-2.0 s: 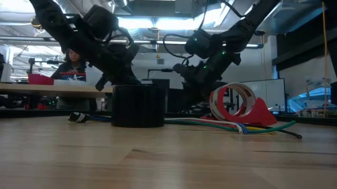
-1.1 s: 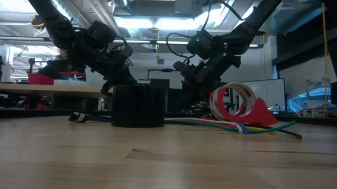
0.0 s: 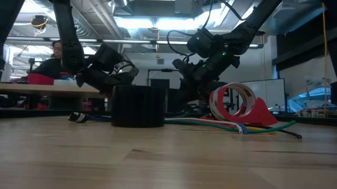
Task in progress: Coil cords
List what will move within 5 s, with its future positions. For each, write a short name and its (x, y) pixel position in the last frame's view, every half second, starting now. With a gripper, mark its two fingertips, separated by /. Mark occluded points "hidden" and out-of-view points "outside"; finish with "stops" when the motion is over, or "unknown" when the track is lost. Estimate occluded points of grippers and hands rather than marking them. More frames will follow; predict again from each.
robot's left gripper: (147, 108)/(147, 108) (142, 115)/(144, 113) (134, 121)/(138, 119) (123, 103)/(126, 101) (104, 61)/(106, 58) (93, 54)/(94, 50) (94, 50)/(92, 46) (91, 51)/(89, 47) stops
robot's right gripper: (174, 105)/(174, 105) (174, 105)/(174, 105) (174, 105)/(174, 105) (174, 102)/(174, 102) (181, 54)/(181, 54) (212, 36)/(212, 36) (228, 33)/(228, 34) (235, 48)/(235, 48) (240, 66)/(240, 66) (241, 76)/(241, 76) (244, 83)/(244, 83)

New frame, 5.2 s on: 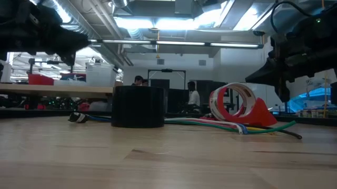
robot's left gripper: (91, 46)/(88, 42) (86, 39)/(82, 35) stops
robot's right gripper: (245, 82)/(245, 82) (254, 66)/(254, 66) (258, 50)/(258, 50) (258, 56)/(258, 56) stops

